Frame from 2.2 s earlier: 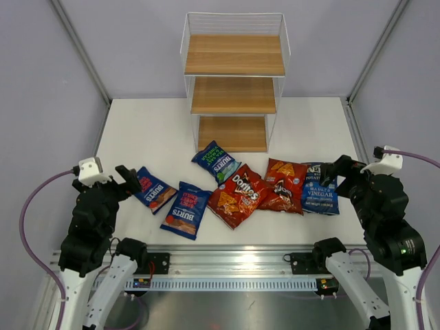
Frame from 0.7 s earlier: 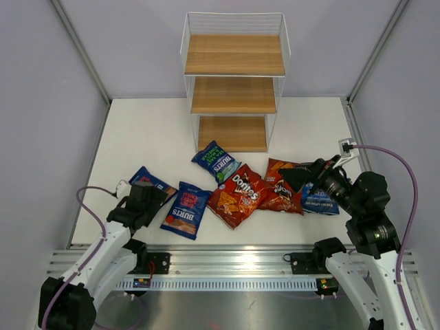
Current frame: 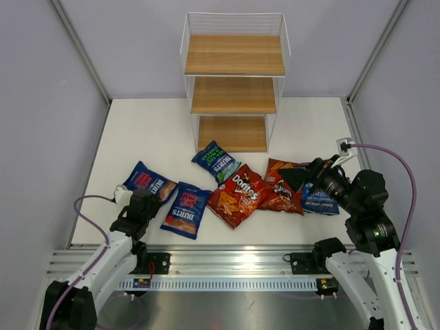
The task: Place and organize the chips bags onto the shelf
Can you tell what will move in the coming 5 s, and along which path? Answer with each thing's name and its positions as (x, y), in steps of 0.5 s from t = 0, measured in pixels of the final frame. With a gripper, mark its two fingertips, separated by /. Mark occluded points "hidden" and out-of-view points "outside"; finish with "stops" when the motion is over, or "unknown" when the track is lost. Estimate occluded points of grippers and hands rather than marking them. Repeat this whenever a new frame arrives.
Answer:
blue Burts spicy sweet chilli bag: (148, 184) (155, 168) (163, 150) (201, 150) (228, 151) (248, 152) (251, 150) (245, 127) (225, 84) (213, 51) (214, 35)
robot's left gripper: (156, 202)/(158, 199) (153, 189)/(153, 189) (167, 165)/(167, 165) (206, 170)/(206, 170) (224, 170)/(224, 170) (237, 169)/(237, 169) (229, 162)/(237, 171) (155, 151)/(176, 152) (136, 171)/(161, 170) (126, 182)/(152, 181) (127, 183)/(153, 183)
robot's right gripper: (279, 169)/(295, 166) (277, 168)/(292, 165) (254, 172)/(262, 168) (249, 161)/(250, 172) (249, 164)/(248, 174) (251, 163)/(251, 166) (255, 163)/(255, 165) (249, 143)/(249, 145) (227, 87)/(228, 89) (213, 67)/(216, 70) (215, 48)/(218, 51)

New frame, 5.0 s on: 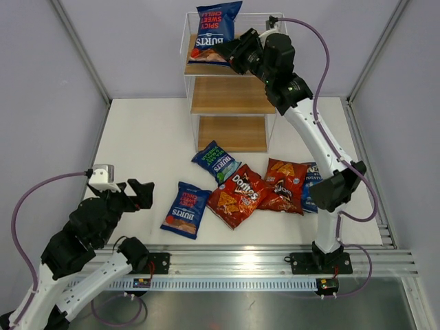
blue Burts spicy sweet chilli bag: (214, 34) (214, 38) (218, 43) (222, 45) (226, 46) (226, 47) (217, 47) (212, 47) stops
robot's left gripper: (127, 183)/(153, 183) (126, 183)/(151, 183) (126, 183)/(151, 183) (126, 183)/(151, 183) (127, 183)/(152, 183) (128, 183)/(154, 182) (127, 183)/(153, 183) (127, 183)/(153, 182) (132, 182)/(157, 182) (156, 188)/(181, 184) (167, 206)/(189, 202)
robot's right gripper: (215, 47)/(217, 51) (214, 53)/(217, 56) (213, 46)/(222, 55) (216, 50)/(235, 58) (227, 55)/(251, 59) (223, 58)/(248, 56) (211, 61)/(232, 56) (211, 58)/(232, 52) (239, 59)/(264, 52) (266, 153)/(285, 146) (268, 187)/(285, 178)

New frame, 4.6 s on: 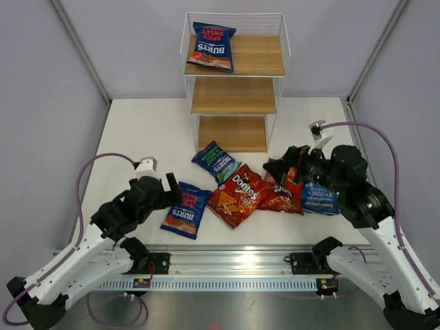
blue Burts spicy sweet chilli bag: (186, 210) (185, 210) (185, 210) (186, 208) (188, 204) (185, 195) (189, 178) (198, 166) (201, 164) (206, 164) (225, 120)
robot's left gripper: (157, 194)/(181, 191) (166, 206)/(188, 202) (168, 210)/(191, 207) (174, 208)/(196, 207) (184, 202)/(187, 202) (182, 198)/(182, 198) (183, 178)/(183, 178) (197, 167)/(197, 167) (198, 167)/(198, 167) (185, 166)/(198, 154) (132, 156)/(155, 145)
robot's right gripper: (265, 164)/(284, 158) (268, 189)/(284, 180) (263, 199)/(275, 187) (259, 203)/(269, 190) (258, 201)/(268, 189) (253, 197)/(263, 188) (229, 190)/(234, 194) (216, 184)/(221, 186) (212, 185)/(213, 185) (215, 184)/(215, 184) (234, 147)/(234, 147)

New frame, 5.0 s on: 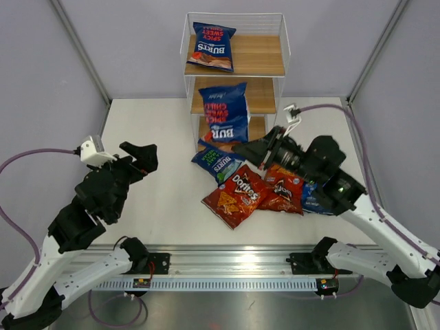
blue Burts spicy sweet chilli bag: (225, 120) (249, 30) (254, 37) stops
robot's left gripper: (132, 156)/(155, 145) (130, 175)/(156, 169) (127, 183)/(154, 180) (130, 183)/(156, 180) (133, 183)/(159, 182) (133, 183)/(158, 182) (132, 184)/(158, 182) (134, 183)/(160, 182) (148, 179)/(174, 178) (188, 187)/(210, 185) (190, 185)/(212, 180)
robot's right gripper: (234, 146)/(234, 146) (255, 56)/(255, 56) (259, 58)/(259, 58) (254, 58)/(259, 61) (261, 48)/(277, 52) (262, 55)/(281, 58) (282, 114)/(301, 109) (282, 157)/(301, 160) (283, 166)/(300, 173) (291, 169)/(308, 176) (278, 176)/(296, 181)

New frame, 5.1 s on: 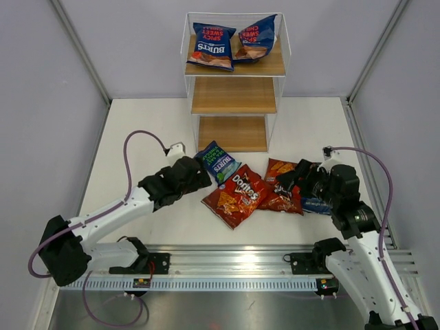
blue and green Burts sea salt and vinegar bag: (217, 162) (217, 162) (217, 162) (217, 162) (217, 162) (216, 162) (209, 164) (214, 164) (227, 162) (241, 159) (247, 160)
robot's left gripper: (186, 184)/(208, 177) (180, 182)/(202, 174) (197, 175)/(218, 168) (204, 179)/(225, 172) (210, 179)/(227, 173) (216, 176)/(221, 174) (208, 175)/(208, 175) (214, 172)/(214, 172) (222, 177)/(222, 177) (239, 169)/(239, 169) (247, 169)/(247, 169)
robot's right gripper: (277, 177)/(294, 182) (264, 185)/(276, 185) (272, 184)/(288, 185) (278, 188)/(294, 188) (277, 190)/(293, 189) (278, 195)/(294, 192) (279, 197)/(295, 193) (277, 189)/(292, 189) (263, 183)/(270, 189) (251, 175)/(254, 178) (255, 161)/(258, 167)

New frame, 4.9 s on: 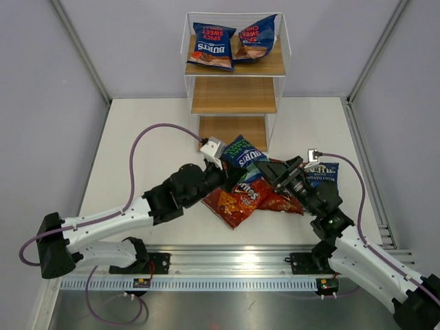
blue and green Burts sea salt and vinegar bag: (246, 159) (252, 161) (256, 160) (258, 153) (247, 128) (234, 109) (225, 98) (211, 92) stops
robot's left gripper: (246, 169)/(246, 169) (253, 170)/(253, 170) (249, 167)/(258, 173) (222, 157)/(247, 165) (168, 164)/(195, 164) (150, 170)/(179, 170) (136, 179)/(165, 182) (137, 181)/(164, 185) (141, 181)/(168, 186) stops
robot's right gripper: (256, 162)/(258, 168) (255, 160)/(257, 165) (259, 160)/(259, 162) (263, 153)/(264, 155) (254, 133)/(255, 135) (238, 109)/(240, 111) (227, 98)/(228, 100) (214, 90)/(217, 92) (209, 87)/(212, 89) (209, 84)/(213, 87) (208, 81)/(216, 87)

